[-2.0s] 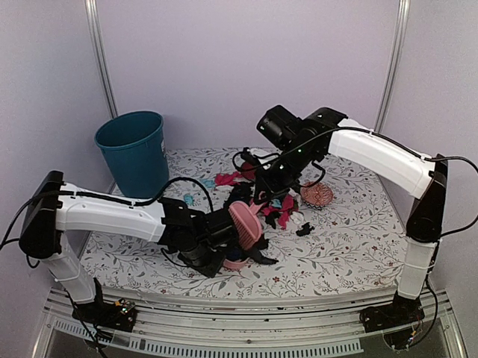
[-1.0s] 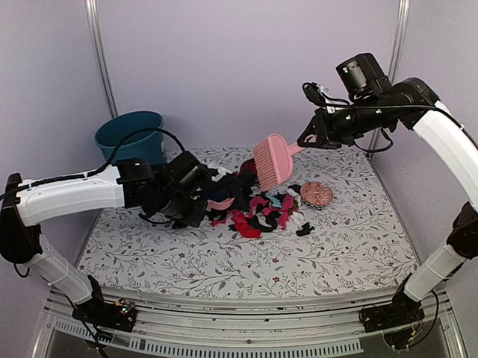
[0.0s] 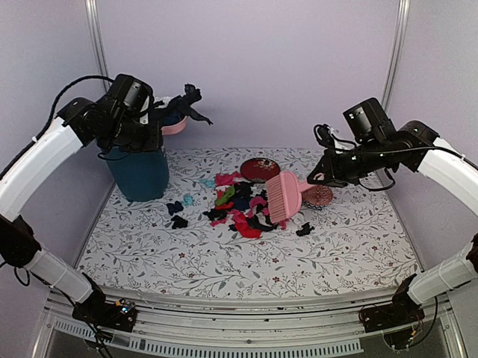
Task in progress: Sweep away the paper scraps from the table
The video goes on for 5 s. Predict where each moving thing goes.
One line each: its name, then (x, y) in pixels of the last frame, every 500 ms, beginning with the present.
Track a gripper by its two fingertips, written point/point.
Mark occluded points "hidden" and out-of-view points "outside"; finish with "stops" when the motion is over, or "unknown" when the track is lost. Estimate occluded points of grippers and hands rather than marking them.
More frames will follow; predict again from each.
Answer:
pink hand brush: (287, 195) (286, 201) (285, 201) (283, 203) (282, 204) (282, 204) (281, 204) (282, 202) (293, 184) (307, 154) (295, 163)
pink dustpan: (170, 121) (140, 118) (135, 127) (131, 123) (130, 124) (129, 122) (132, 115) (140, 98) (164, 125) (207, 192) (213, 227)
robot's left gripper: (152, 144)/(161, 143) (123, 135)/(129, 131) (131, 147)/(133, 140) (131, 137)/(131, 129) (130, 132)/(129, 124) (128, 127)/(125, 120) (133, 127)/(128, 120) (141, 116)/(137, 109) (161, 99)/(160, 91) (186, 212)/(192, 209) (186, 248)/(193, 249)
robot's right gripper: (309, 180)/(312, 181) (308, 185)/(310, 186) (307, 185)/(310, 186) (306, 188)/(308, 188) (304, 188)/(306, 189) (304, 188)/(306, 189) (304, 191)/(306, 191) (303, 187)/(305, 187) (323, 156)/(325, 157) (317, 144)/(320, 144) (300, 150)/(302, 149)

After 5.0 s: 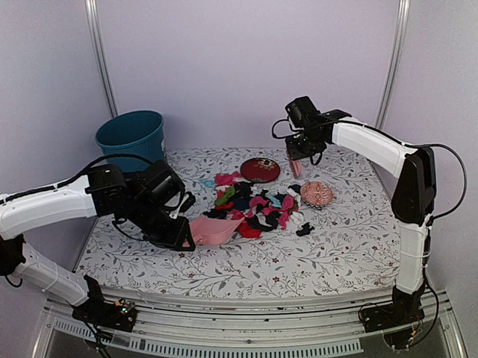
pink hand brush: (294, 164) (287, 180) (291, 196) (308, 210) (290, 225) (257, 237) (258, 232) (269, 200) (292, 166) (308, 151) (303, 158)
pink dustpan: (214, 230) (214, 234) (212, 257) (208, 283) (220, 276) (237, 264) (239, 254) (243, 230) (248, 197) (240, 159) (201, 127)
red paper scrap: (247, 230) hidden hidden (215, 238) (215, 238) hidden hidden hidden hidden (205, 238) (205, 238)
small black paper scrap: (305, 230) (305, 230) (306, 230) (305, 230) (284, 237) (250, 250) (243, 247) (245, 225) (250, 195) (240, 157) (201, 122)
pile of mixed paper scraps: (250, 206) (245, 215) (239, 226) (239, 226) (237, 228) (233, 232) (231, 227) (231, 215) (231, 197) (226, 194) (222, 210)
robot's left gripper: (186, 248)/(193, 249) (189, 251)/(196, 252) (185, 269)/(192, 272) (170, 296)/(177, 301) (187, 283)/(193, 288) (210, 268)/(216, 272) (206, 266)/(212, 271) (212, 246)/(218, 251) (215, 224)/(222, 229) (207, 185)/(214, 189) (176, 150)/(184, 151)
robot's right gripper: (299, 151)/(301, 151) (284, 181)/(286, 180) (301, 172)/(304, 172) (320, 198)/(323, 197) (294, 206)/(296, 204) (257, 220)/(259, 219) (266, 212)/(268, 211) (289, 182)/(291, 182) (317, 141)/(319, 141) (333, 138)/(335, 139) (326, 144)/(328, 144)

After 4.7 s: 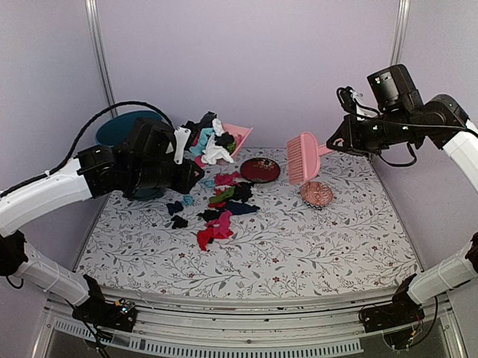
pink hand brush: (306, 157) (301, 160) (297, 163) (299, 169) (298, 173) (294, 175) (290, 180) (239, 194) (185, 203) (186, 218) (240, 224)
pink dustpan: (225, 142) (179, 114) (134, 99) (133, 109) (130, 111) (126, 105) (128, 99) (129, 117) (137, 138) (139, 153) (152, 173)
red paper scrap: (205, 238) (205, 238) (205, 238) (205, 238) (205, 238) (205, 238) (205, 238) (205, 238) (205, 238) (205, 238) (255, 243)
small black paper scrap: (225, 139) (179, 106) (124, 90) hidden hidden hidden hidden hidden hidden hidden hidden
pile of mixed paper scraps: (222, 210) (222, 210) (222, 210) (222, 210) (222, 210) (222, 210) (222, 210) (222, 210) (222, 210) (222, 210) (242, 213)
robot's left gripper: (194, 170)/(201, 173) (157, 135)/(164, 135) (129, 125)/(134, 120) (134, 128)/(134, 121) (130, 121)/(127, 114) (130, 120)/(127, 113) (131, 114)/(128, 106) (125, 131)/(126, 123) (131, 167)/(133, 161) (127, 180)/(130, 174) (138, 200)/(141, 195)
robot's right gripper: (329, 144)/(332, 145) (323, 145)/(325, 145) (320, 150)/(323, 150) (321, 160)/(323, 161) (322, 160)/(324, 161) (319, 162)/(321, 162) (315, 166)/(317, 167) (272, 176)/(274, 177) (196, 194)/(198, 194) (198, 199)/(200, 200) (267, 223)/(269, 225)

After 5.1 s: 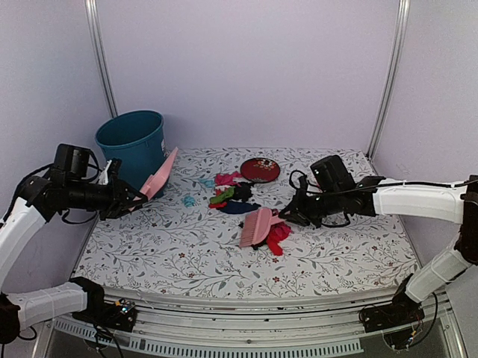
pink hand brush: (259, 225) (207, 169) (188, 182) (226, 188) (246, 194) (266, 198) (284, 202) (290, 206) (257, 219) (261, 215) (305, 229)
pink dustpan: (158, 179) (154, 175) (150, 178) (150, 182) (160, 188) (179, 207) (205, 238) (230, 257) (245, 249) (238, 246) (233, 261)
red paper scrap: (274, 245) (274, 245) (274, 245) (276, 245) (290, 253) (296, 256) (296, 256) (296, 256) (295, 256) (294, 252) (294, 252)
green paper scrap: (222, 195) (222, 195) (222, 195) (229, 199) (251, 220) (261, 230) (261, 230) (261, 230) (236, 242) (227, 240) (232, 249)
bright pink paper scrap: (227, 179) (227, 179) hidden (238, 176) (247, 187) (250, 192) stops
pile of mixed paper scraps: (250, 214) (250, 214) (250, 214) (255, 217) (269, 229) (275, 234) (275, 234) (275, 234) (259, 246) (247, 240) (244, 244)
robot's left gripper: (143, 204)/(147, 199) (139, 201)/(144, 196) (134, 204)/(139, 200) (132, 209)/(137, 206) (142, 210)/(147, 206) (160, 236)/(166, 235) (186, 268)/(193, 272) (200, 263)/(206, 269) (217, 255)/(223, 260) (202, 252)/(208, 257) (199, 270)/(205, 276)
robot's right gripper: (279, 216)/(281, 217) (230, 161)/(231, 162) (206, 177)/(207, 178) (245, 186)/(247, 188) (276, 215)/(277, 217) (280, 150)/(282, 151) (311, 187)/(313, 187) (293, 194)/(295, 193) (262, 210)/(264, 209) (269, 186)/(272, 185) (323, 214)/(325, 213)

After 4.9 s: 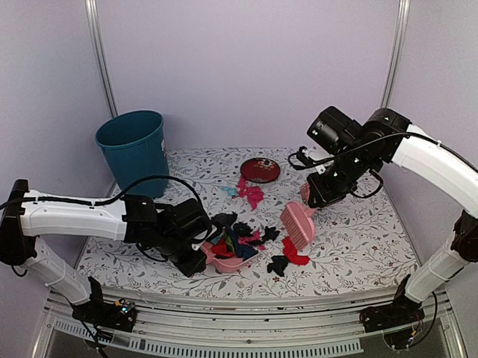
pink hand brush: (300, 223) (321, 247) (285, 247) (274, 232) (271, 209) (301, 173) (309, 168) (298, 177) (293, 184) (293, 189) (294, 190)
pink dustpan: (230, 255) (242, 277) (261, 271) (259, 257) (259, 238) (245, 210) (222, 165) (192, 121) (157, 110) (142, 114) (142, 116)
red paper scrap: (294, 252) (294, 252) (268, 251) (254, 241) (245, 224) (232, 194) (208, 150) (177, 108) (141, 103) hidden hidden
green paper scrap: (229, 243) (243, 268) (260, 266) (252, 256) hidden (232, 194) (214, 162) (184, 121) (149, 108) (131, 110) hidden
pile of mixed paper scraps: (240, 239) (254, 259) (258, 257) (250, 245) (251, 228) (238, 199) (213, 154) (182, 113) (147, 105) (133, 111) hidden
robot's left gripper: (197, 263)/(203, 269) (208, 280)/(213, 287) (228, 274)/(233, 281) (225, 265)/(231, 271) (227, 249)/(233, 255) (216, 231)/(223, 236) (194, 183)/(202, 186) (167, 141)/(175, 141) (138, 127)/(144, 123) (140, 138)/(142, 131) (142, 136)/(142, 129)
robot's right gripper: (312, 204)/(315, 203) (328, 228)/(330, 227) (297, 225)/(299, 225) (290, 210)/(292, 210) (298, 184)/(300, 185) (325, 157)/(327, 158) (333, 163)/(336, 164) (320, 164)/(323, 165) (315, 168)/(317, 169) (316, 176)/(318, 177) (317, 176)/(319, 176)

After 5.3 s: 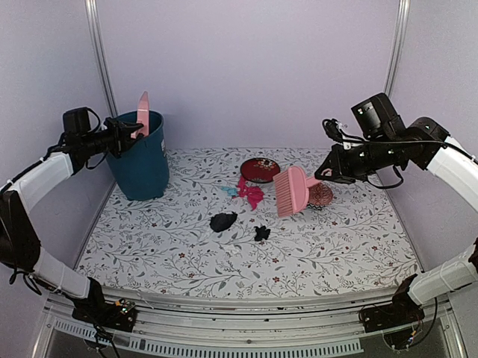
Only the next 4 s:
pink hand brush: (294, 190) (279, 184) (249, 179) (236, 183) (252, 196) (271, 196) (289, 187) (281, 204) (253, 211)
pink dustpan: (142, 116) (143, 109) (160, 136) (176, 172) (180, 188) (183, 217) (186, 255) (201, 255) (224, 242)
bright pink paper scrap: (250, 192) (250, 192) (250, 192) (250, 192) (264, 208) (276, 220) (276, 220) (264, 218) (244, 220)
robot's left gripper: (142, 133)/(142, 126) (140, 124)/(140, 116) (157, 157)/(160, 152) (161, 198)/(166, 194) (162, 206)/(167, 203) (166, 234)/(172, 233) (154, 273)/(161, 275) (170, 262)/(177, 266) (202, 244)/(208, 248)
robot's right gripper: (317, 176)/(319, 176) (307, 173)/(309, 173) (263, 161)/(265, 162) (254, 172)/(255, 173) (277, 201)/(278, 203) (285, 163)/(287, 165) (308, 180)/(310, 180) (292, 193)/(294, 192) (255, 198)/(257, 198)

